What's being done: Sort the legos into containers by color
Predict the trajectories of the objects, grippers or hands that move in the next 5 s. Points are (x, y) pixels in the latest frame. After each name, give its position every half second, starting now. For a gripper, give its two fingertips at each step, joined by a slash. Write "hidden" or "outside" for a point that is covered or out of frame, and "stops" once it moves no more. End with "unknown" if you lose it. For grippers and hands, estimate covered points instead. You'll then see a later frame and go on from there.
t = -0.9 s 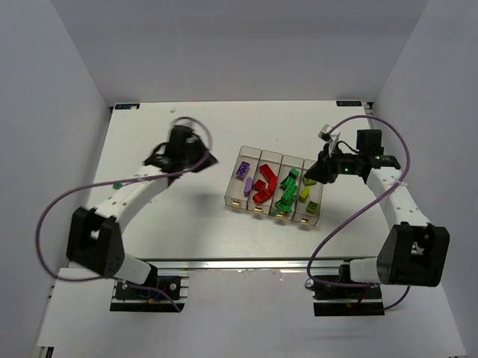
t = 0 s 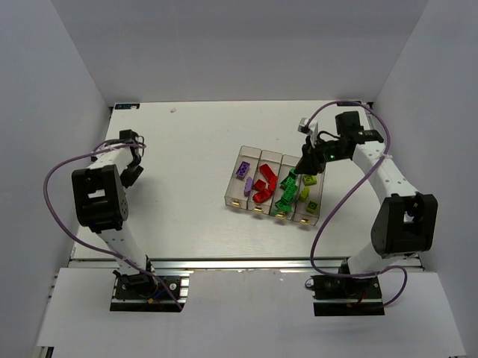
robot's left gripper: (118, 199)/(130, 183) (112, 193)/(121, 180) (119, 188)/(121, 185) (183, 157)/(186, 154) (278, 174)/(281, 173) (279, 175)/(292, 175) (249, 155)/(252, 155) (208, 148)/(228, 144) (202, 152)/(222, 148) stops
robot's right gripper: (294, 172)/(296, 168) (294, 169)/(296, 165) (295, 170)/(296, 166) (298, 162)/(299, 160) (312, 163)/(313, 161) (313, 163)/(316, 161) (311, 163)/(327, 152) (322, 149)/(344, 143) (325, 152)/(348, 147) (325, 157)/(348, 152) (325, 158)/(349, 153)

